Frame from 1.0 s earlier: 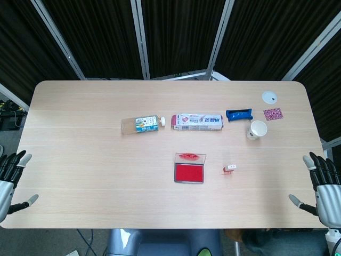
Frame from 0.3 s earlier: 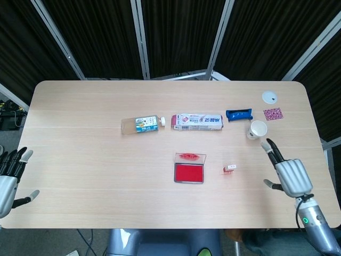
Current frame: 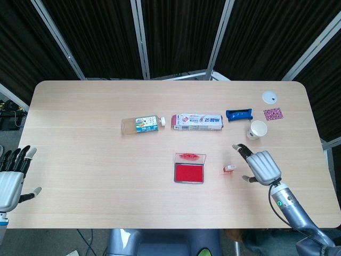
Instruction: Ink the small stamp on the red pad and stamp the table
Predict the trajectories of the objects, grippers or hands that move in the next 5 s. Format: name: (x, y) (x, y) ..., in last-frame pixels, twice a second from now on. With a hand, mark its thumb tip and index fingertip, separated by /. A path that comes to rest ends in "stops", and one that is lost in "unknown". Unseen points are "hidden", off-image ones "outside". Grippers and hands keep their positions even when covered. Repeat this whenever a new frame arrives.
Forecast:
small white and red stamp: (230, 169) (230, 169) (230, 169) (230, 169) (230, 166) (209, 168) (194, 170) (191, 173) (192, 174) (192, 174) (201, 167)
right robot hand: (243, 177)/(233, 146) (233, 174)/(226, 156) (232, 173)/(225, 161) (230, 170)/(227, 164) (230, 167)/(226, 161) (210, 169)/(206, 163) (194, 172)/(190, 166) (191, 174)/(188, 169) (192, 175)/(188, 170) (192, 175)/(188, 170) (202, 169)/(199, 162)

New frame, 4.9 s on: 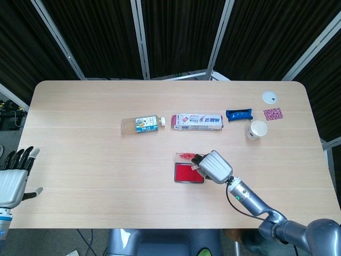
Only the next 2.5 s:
small white and red stamp: (197, 167) (218, 165) (225, 166) stops
right robot hand: (197, 169)/(194, 163) (219, 167)/(216, 161) (225, 168)/(222, 162) (227, 170)/(223, 163) (226, 168)/(222, 159) (237, 170)/(234, 155)

